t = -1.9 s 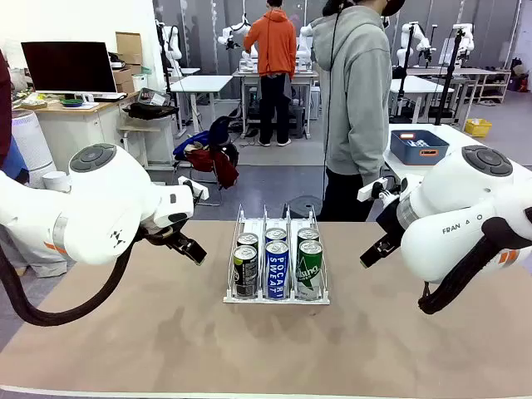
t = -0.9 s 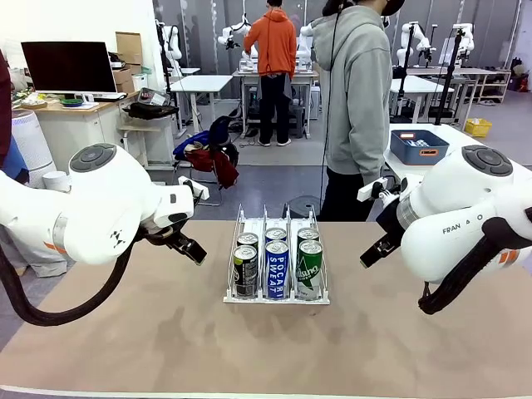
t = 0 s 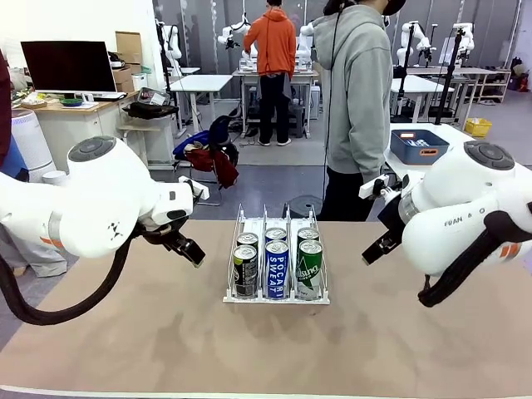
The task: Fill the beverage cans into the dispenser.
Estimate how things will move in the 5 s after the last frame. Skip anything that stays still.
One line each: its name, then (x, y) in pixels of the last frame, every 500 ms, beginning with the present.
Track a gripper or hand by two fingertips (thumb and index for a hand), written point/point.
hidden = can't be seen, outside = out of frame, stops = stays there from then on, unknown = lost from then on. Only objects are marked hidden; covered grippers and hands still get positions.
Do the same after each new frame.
robot's left gripper: (199, 264)/(174, 247) (169, 238)/(147, 220) (164, 231)/(140, 215) (146, 215)/(132, 201) (101, 161)/(99, 150) (105, 160)/(101, 147) (102, 157)/(98, 146) (102, 157)/(98, 145) (88, 118)/(85, 111) (86, 91)/(83, 87) (86, 88)/(83, 85)
robot's right gripper: (389, 246)/(365, 263) (396, 212)/(373, 222) (400, 204)/(378, 213) (411, 164)/(389, 165) (419, 125)/(400, 118) (419, 127)/(399, 119) (423, 97)/(408, 95) (423, 96)/(407, 94) (440, 81)/(430, 90) (453, 80)/(444, 87) (452, 77)/(443, 85)

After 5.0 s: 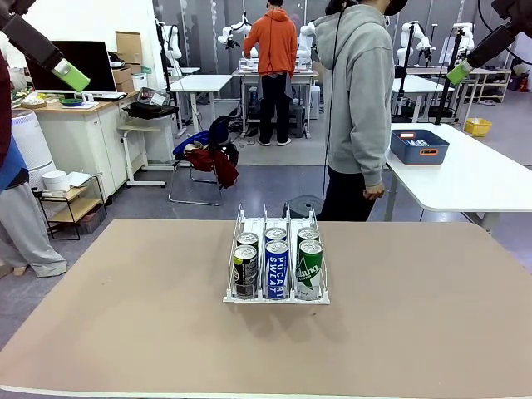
hand on the left: (383, 195)/(377, 197) (383, 195)/(377, 197) (383, 195)/(377, 197) (383, 195)/(377, 197) (383, 195)/(377, 197) (383, 195)/(377, 197) (383, 195)/(377, 197) (383, 195)/(377, 197) (383, 195)/(377, 197) (391, 187)/(385, 191) (428, 158)/(422, 165)
robot's left gripper: (86, 88)/(83, 85) (91, 67)/(89, 68) (91, 64)/(89, 65) (91, 64)/(89, 65) (94, 45)/(91, 46) (93, 47)/(90, 48) (93, 46)/(90, 47) (92, 31)/(90, 35) stops
robot's right gripper: (452, 77)/(443, 85) (452, 63)/(440, 71) (451, 62)/(439, 70) (454, 56)/(443, 63) (457, 49)/(445, 55) (457, 49)/(445, 55) (457, 49)/(445, 55) (459, 43)/(446, 49) stops

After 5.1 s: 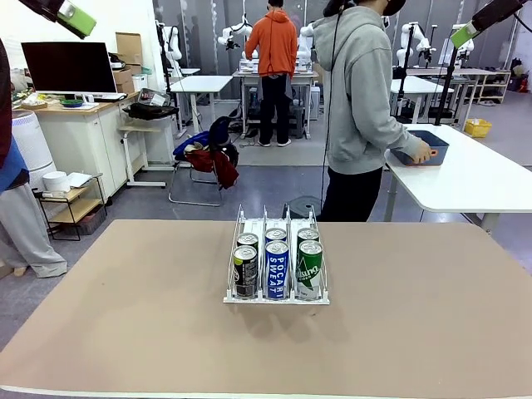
blue plastic bin: (419, 147) (421, 133) (425, 116) (419, 113) (392, 119) (336, 133) (293, 138) (272, 145) (264, 148) (268, 147) (277, 145)
blue Pocari Sweat can: hidden hidden hidden hidden hidden hidden hidden (272, 145) (262, 146) hidden hidden
hand on the left: (435, 152)/(429, 160) (437, 135)/(428, 145) (440, 118)/(430, 130) (413, 113)/(406, 125) (359, 111)/(359, 124) (294, 120)/(291, 138) (248, 121)/(244, 141) (229, 129)/(223, 145) (222, 130)/(216, 144) (236, 112)/(230, 121) (266, 132)/(274, 135)
hand on the right: outside (405, 113)/(413, 116) (404, 100)/(415, 101) (415, 96)/(428, 99) (411, 101)/(424, 104) (366, 114)/(379, 121) (332, 117)/(344, 135) (316, 124)/(322, 148) (305, 125)/(315, 149) (307, 125)/(320, 147) (317, 123)/(329, 145)

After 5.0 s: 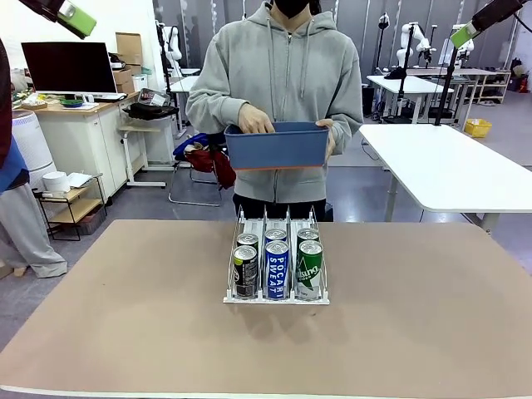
black Pepsi can: hidden (260, 119) (223, 110) (186, 100) (164, 97) (164, 102) (164, 107) (162, 109) (160, 108) stops
hand on the left: (266, 132)/(274, 135) (261, 111)/(272, 125) (229, 102)/(222, 116) (198, 93)/(172, 107) (179, 90)/(143, 104) (179, 95)/(145, 109) (179, 100)/(147, 114) (178, 101)/(146, 116) (176, 101)/(144, 116) stops
hand on the right: (317, 123)/(329, 145) (318, 124)/(330, 144) (317, 121)/(329, 141) (315, 119)/(327, 139) (316, 119)/(329, 139) (321, 123)/(334, 143) (326, 126)/(339, 148) stops
robot's left gripper: (93, 31)/(91, 34) (93, 31)/(91, 34) (93, 31)/(91, 34) (93, 31)/(91, 34) (93, 31)/(91, 34) (93, 31)/(91, 34) (96, 39)/(92, 38) (120, 62)/(110, 52) (136, 78)/(126, 65) (139, 78)/(129, 66) (145, 84)/(134, 71)

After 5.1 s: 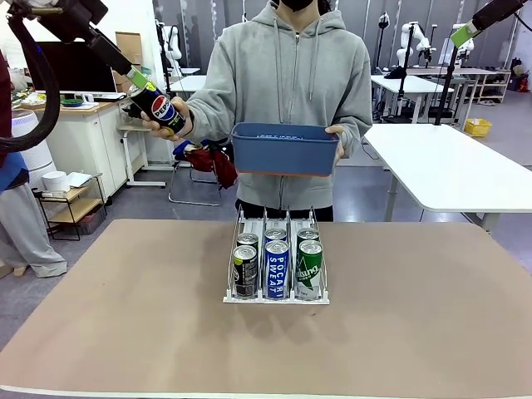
blue plastic bin: (285, 149) (286, 149) (285, 150) (286, 149) (285, 148) (287, 148) (287, 148) (286, 148) (284, 146) (281, 143) (277, 140)
hand on the left: (174, 100)/(142, 115) (172, 99)/(141, 113) (170, 97)/(139, 111) (170, 97)/(139, 111) (170, 97)/(139, 111) (170, 97)/(139, 111) (170, 97)/(139, 111) (170, 97)/(140, 111) (173, 94)/(137, 112) (190, 87)/(138, 120) (215, 106)/(197, 136)
hand on the right: (326, 130)/(338, 151) (327, 131)/(339, 151) (326, 130)/(338, 151) (327, 130)/(339, 151) (326, 129)/(339, 150) (327, 129)/(340, 150) (327, 129)/(340, 150) (327, 128)/(339, 150) (325, 127)/(338, 149) (322, 124)/(334, 146) (319, 121)/(331, 142)
robot's left gripper: (146, 86)/(135, 73) (152, 93)/(143, 82) (153, 98)/(143, 87) (154, 100)/(145, 90) (155, 101)/(150, 94) stops

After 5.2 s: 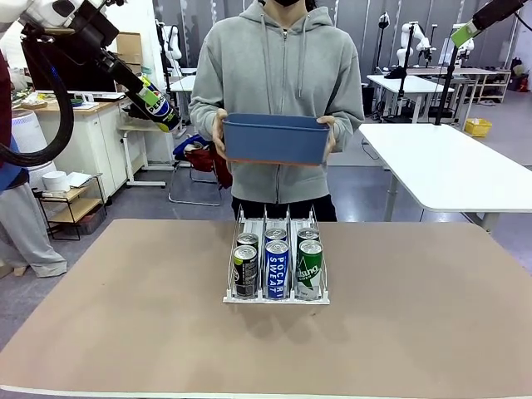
black Pepsi can: (153, 104) (153, 104) (153, 104) (172, 119) (185, 168) (186, 179) (198, 199) (217, 227) (232, 250) (235, 254) (238, 259)
blue plastic bin: (276, 139) (288, 140) (291, 139) (292, 139) stops
hand on the left: (224, 114)/(221, 143) (238, 116)/(235, 144) (241, 116)/(238, 144) (242, 116)/(240, 144) stops
hand on the right: (318, 120)/(330, 140) (329, 120)/(342, 141) (331, 120)/(343, 141) stops
robot's left gripper: (157, 103)/(151, 96) (157, 103)/(151, 96) (157, 103)/(151, 96) (177, 114)/(168, 108) (187, 171)/(178, 160) (187, 180)/(179, 169) (198, 199)/(189, 186) (221, 243)/(214, 225) (234, 258)/(228, 239) (236, 269)/(230, 250) (240, 266)/(234, 247)

